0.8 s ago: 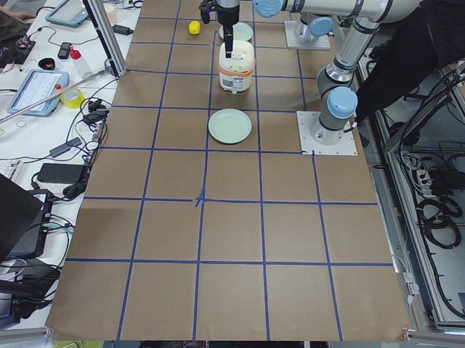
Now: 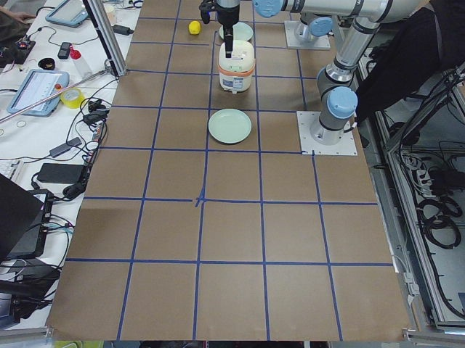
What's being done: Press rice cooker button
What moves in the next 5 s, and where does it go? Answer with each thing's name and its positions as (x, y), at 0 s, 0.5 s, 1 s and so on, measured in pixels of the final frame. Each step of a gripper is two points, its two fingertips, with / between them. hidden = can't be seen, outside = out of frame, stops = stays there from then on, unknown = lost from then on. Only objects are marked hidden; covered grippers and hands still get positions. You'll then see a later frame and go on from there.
right gripper: outside outside outside (232, 26)/(232, 25) (235, 38)/(235, 37) (235, 40)/(235, 39) (235, 42)/(235, 40) (235, 39)/(235, 38) (233, 28)/(233, 26) outside outside

